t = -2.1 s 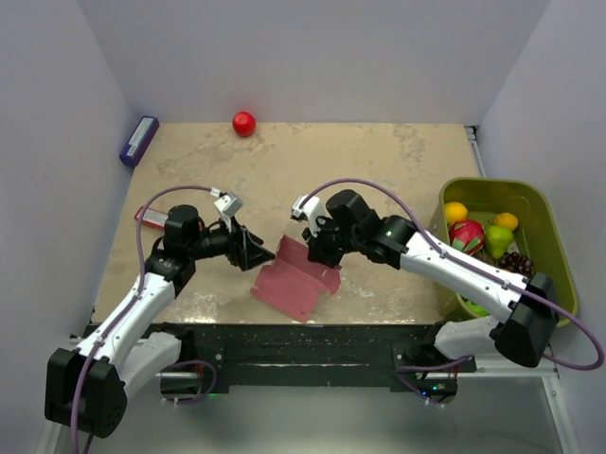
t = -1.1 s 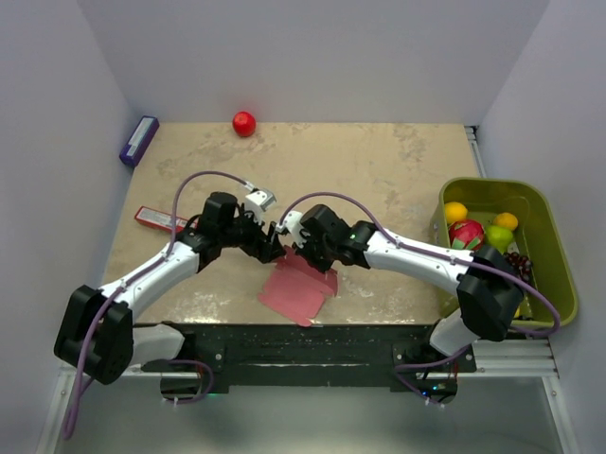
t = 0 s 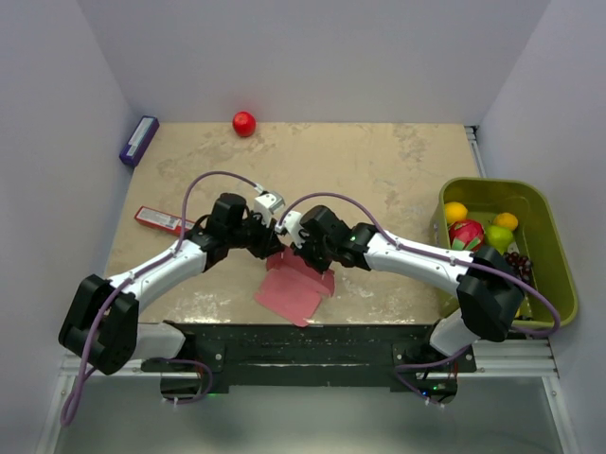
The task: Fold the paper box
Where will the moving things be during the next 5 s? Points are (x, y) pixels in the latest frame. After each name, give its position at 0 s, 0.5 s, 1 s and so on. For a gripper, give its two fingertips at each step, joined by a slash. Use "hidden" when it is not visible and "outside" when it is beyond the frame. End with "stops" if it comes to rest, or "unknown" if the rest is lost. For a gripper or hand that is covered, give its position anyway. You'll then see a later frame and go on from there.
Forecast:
pink paper box: (294, 285) (301, 273) (302, 262) (303, 266) (308, 268) (313, 265) (313, 263) (315, 263) (316, 263) stops
robot's left gripper: (281, 245)/(283, 247) (275, 245)/(275, 246) (272, 236)/(272, 236) (271, 242)/(272, 242) (275, 245)/(275, 245) (273, 245)/(285, 253) (262, 239)/(290, 253) (239, 264)/(267, 266) (264, 264)/(286, 268) (269, 264)/(292, 269) (273, 263)/(294, 272)
robot's right gripper: (308, 263)/(308, 262) (306, 248)/(330, 233) (290, 248)/(309, 255) (297, 230)/(308, 243) (302, 227)/(310, 239) (303, 230)/(305, 233) (306, 234)/(306, 234) (307, 235)/(307, 236) (309, 236)/(309, 236) (310, 237)/(310, 237) (315, 240)/(315, 240)

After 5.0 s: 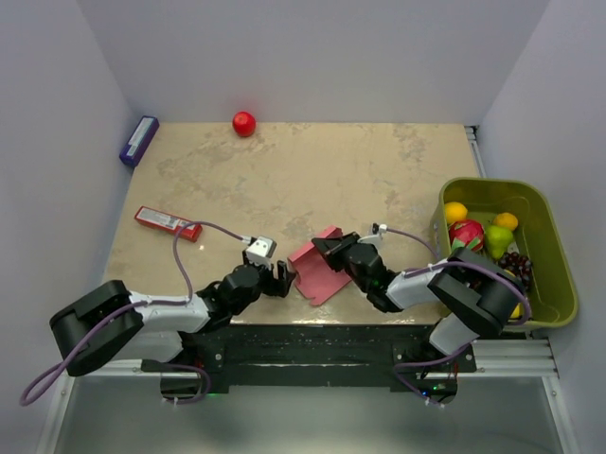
robot's left gripper: (273, 263)/(294, 271) (277, 266)/(298, 275) (280, 264)/(302, 273) (287, 260)/(304, 267) (287, 254)/(301, 260) (288, 250)/(296, 254) (288, 251)/(293, 254) (289, 251)/(294, 253) (299, 257)/(303, 259) (296, 258)/(303, 262) (295, 248)/(307, 253)

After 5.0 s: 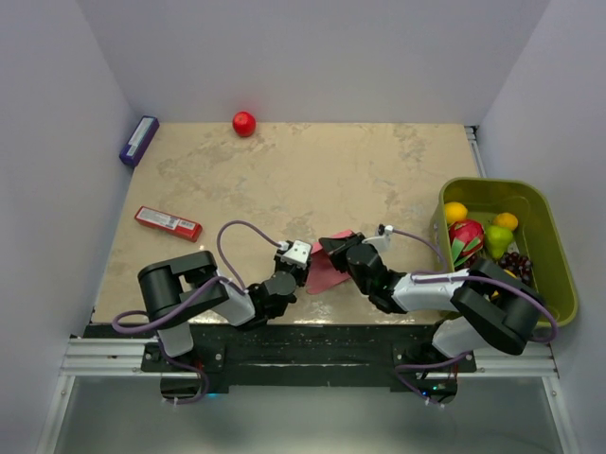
pink paper box: (329, 263) (329, 263) (328, 265) (326, 269) (319, 280) (318, 291) (317, 293) (316, 295) (313, 291) stops
robot's left gripper: (294, 247)/(307, 252) (293, 246)/(307, 251) (295, 249)/(302, 251) (295, 248)/(301, 250) (292, 260)/(297, 262) (294, 272)/(299, 275) (295, 276)/(299, 279) (292, 273)/(296, 275) (290, 269)/(295, 270) (289, 269)/(292, 270) (287, 267)/(290, 267)
robot's right gripper: (321, 240)/(321, 241) (320, 241)/(321, 241) (320, 241)/(320, 242) (318, 239)/(330, 250) (343, 258)/(367, 261) (348, 271)/(369, 267) (350, 274)/(351, 274) stops

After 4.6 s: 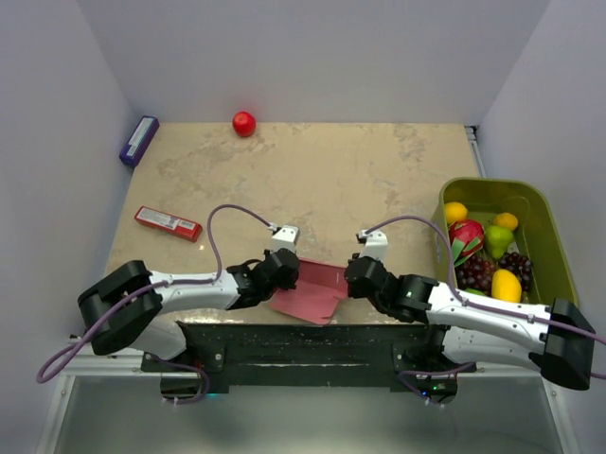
pink paper box: (311, 290) (313, 288) (314, 286) (312, 279) (306, 277) (299, 283) stops
robot's left gripper: (288, 268)/(291, 268) (287, 266)/(290, 267) (277, 268)/(294, 272) (273, 270)/(298, 279) (258, 241)/(283, 242) (264, 239)/(286, 240) (267, 247)/(287, 249) (270, 252)/(287, 254) stops
robot's right gripper: (350, 275)/(350, 275) (349, 275)/(350, 275) (352, 276)/(353, 276) (351, 268)/(351, 268) (340, 265)/(341, 264) (327, 273)/(347, 267) (325, 267)/(352, 266) (325, 263)/(345, 266) (326, 267)/(342, 269) (322, 262)/(345, 266) (322, 263)/(341, 266)

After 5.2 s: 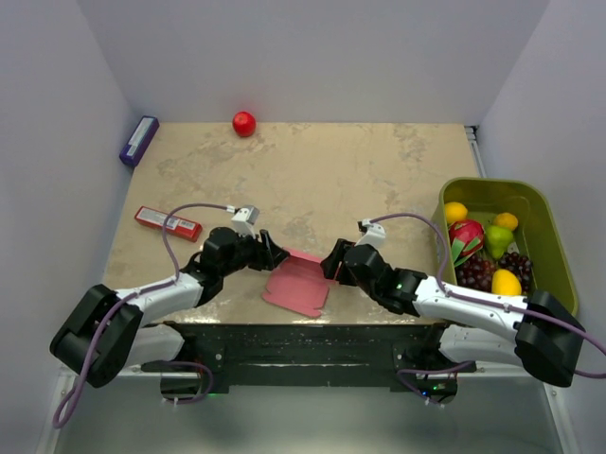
robot's right gripper: (322, 263)/(340, 265) (322, 258)/(342, 261) (324, 260)/(340, 263) (324, 261)/(335, 264) (325, 260)/(335, 262) (325, 260)/(335, 262) (323, 259)/(345, 262) (322, 258)/(343, 259) (315, 280)/(336, 281) (321, 265)/(343, 269) (316, 269)/(336, 271)

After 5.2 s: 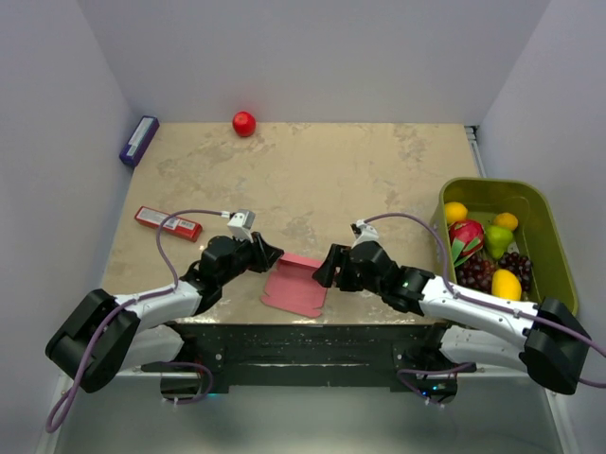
pink paper box: (296, 285) (300, 283) (304, 280) (309, 278) stops
robot's right gripper: (314, 275)/(334, 276) (320, 266)/(342, 269) (324, 256)/(344, 258) (328, 250)/(344, 252) (321, 250)/(337, 250) (323, 249)/(339, 248) (319, 249)/(335, 247) (315, 248)/(331, 247) (315, 250)/(327, 252) (317, 251)/(321, 254) (319, 250)/(319, 250)

